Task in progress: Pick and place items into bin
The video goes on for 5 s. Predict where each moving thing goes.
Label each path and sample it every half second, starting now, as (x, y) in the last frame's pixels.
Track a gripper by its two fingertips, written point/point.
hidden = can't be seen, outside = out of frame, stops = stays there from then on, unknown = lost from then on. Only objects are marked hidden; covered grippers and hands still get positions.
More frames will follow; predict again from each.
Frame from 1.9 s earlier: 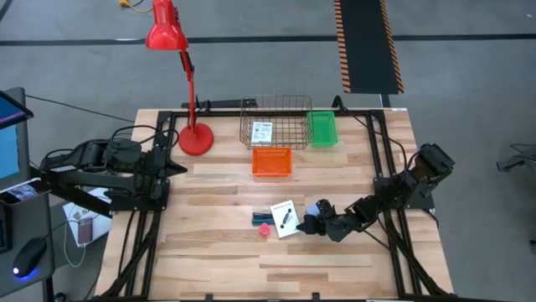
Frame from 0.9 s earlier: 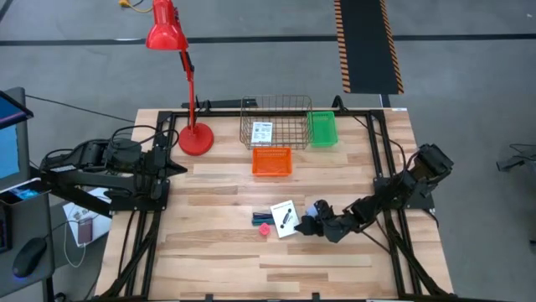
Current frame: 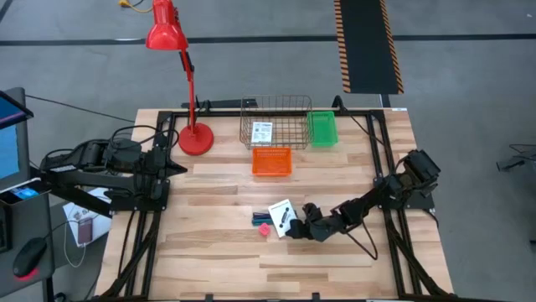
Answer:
white box with product picture: (284, 218) (284, 218) (283, 219) (283, 220) (282, 220) (281, 219) (278, 216) (277, 216) (278, 182) (280, 145) (283, 115)
right gripper: (286, 231)/(286, 234) (286, 231)/(286, 234) (290, 229)/(289, 232) (291, 226)/(290, 229) (291, 224)/(289, 226) (290, 224)/(288, 226) (290, 221)/(288, 223) (289, 221)/(287, 223) (289, 189)/(287, 191) (291, 154)/(288, 156) (295, 124)/(292, 125)

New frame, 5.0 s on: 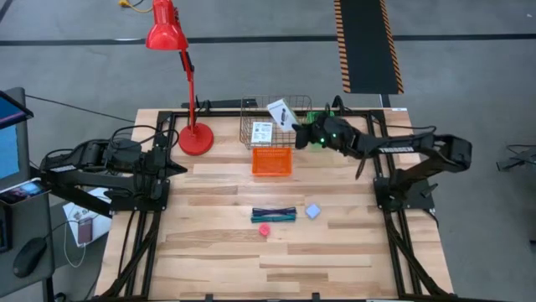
white box with product picture: (283, 115) (288, 110) (285, 124) (285, 135) stops
right gripper: (295, 124)/(292, 125) (298, 119)/(295, 119) (300, 118)/(294, 116) (300, 118)/(295, 116) (297, 120)/(292, 118) (293, 123)/(288, 124) (291, 126)/(286, 128) (288, 131)/(284, 134) (283, 142)/(280, 147) (279, 160)/(277, 166) (282, 179)/(281, 186)

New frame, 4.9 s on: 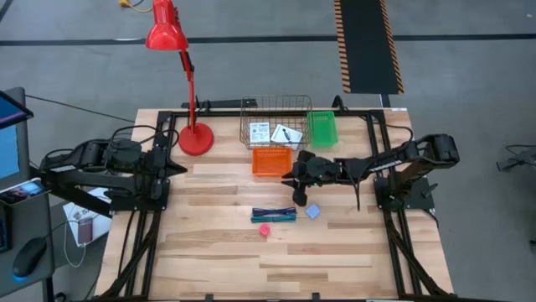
right gripper: (281, 176)/(281, 183) (285, 191)/(284, 197) (284, 198)/(284, 204) (283, 204)/(283, 211) (281, 205)/(282, 212) (280, 203)/(281, 211) (281, 205)/(282, 212) (282, 207)/(282, 213) (283, 208)/(283, 214) (284, 207)/(283, 211) (284, 203)/(284, 207)

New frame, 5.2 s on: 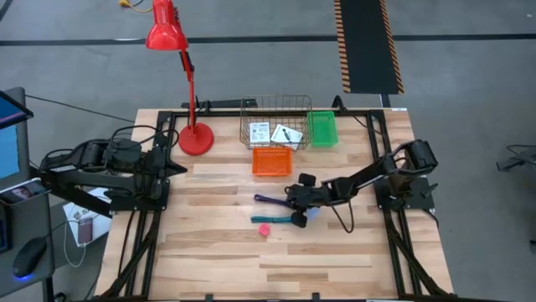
purple pen bundle: (275, 201) (279, 175) (321, 124) (332, 123) (330, 132) stops
right gripper: (285, 201)/(284, 206) (290, 178)/(288, 182) (328, 134)/(325, 136) (337, 128)/(334, 130) (334, 134)/(331, 136) (333, 133)/(328, 139) (327, 139)/(322, 146) (310, 163)/(306, 169) (300, 176)/(297, 182) (301, 178)/(299, 184) (302, 183)/(300, 191)

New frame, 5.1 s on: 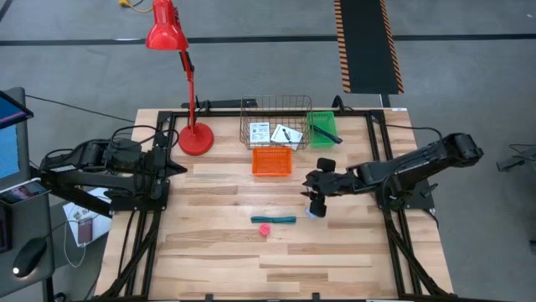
teal pen bundle: (273, 220) (273, 220) (273, 220) (276, 210) (297, 171) (322, 130) (328, 123) (326, 128) (327, 130) (332, 133) (332, 133)
right gripper: (302, 185)/(301, 194) (293, 206)/(294, 215) (287, 216)/(288, 224) (289, 208)/(289, 213) (311, 173)/(309, 177) (334, 135)/(331, 138) (337, 127)/(335, 131) (333, 128)/(330, 133) (334, 129)/(328, 137) (327, 142)/(327, 150) (317, 180)/(320, 189)

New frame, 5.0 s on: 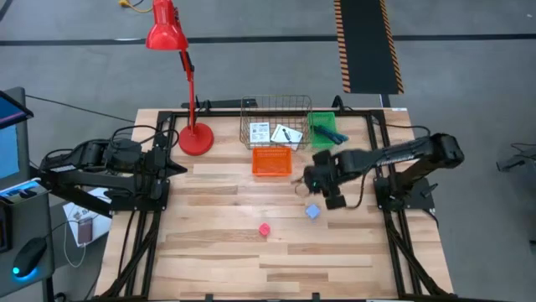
light blue cube: (312, 211) hidden hidden hidden hidden hidden (271, 164) (262, 169) stops
right gripper: (317, 180)/(320, 189) (314, 192)/(318, 202) (310, 204)/(317, 215) (308, 207)/(314, 216) (292, 194)/(297, 203) (276, 171)/(281, 181) (271, 157)/(273, 169) (271, 156)/(274, 171) (273, 186)/(280, 197) (269, 213)/(278, 224) (261, 224)/(271, 234)

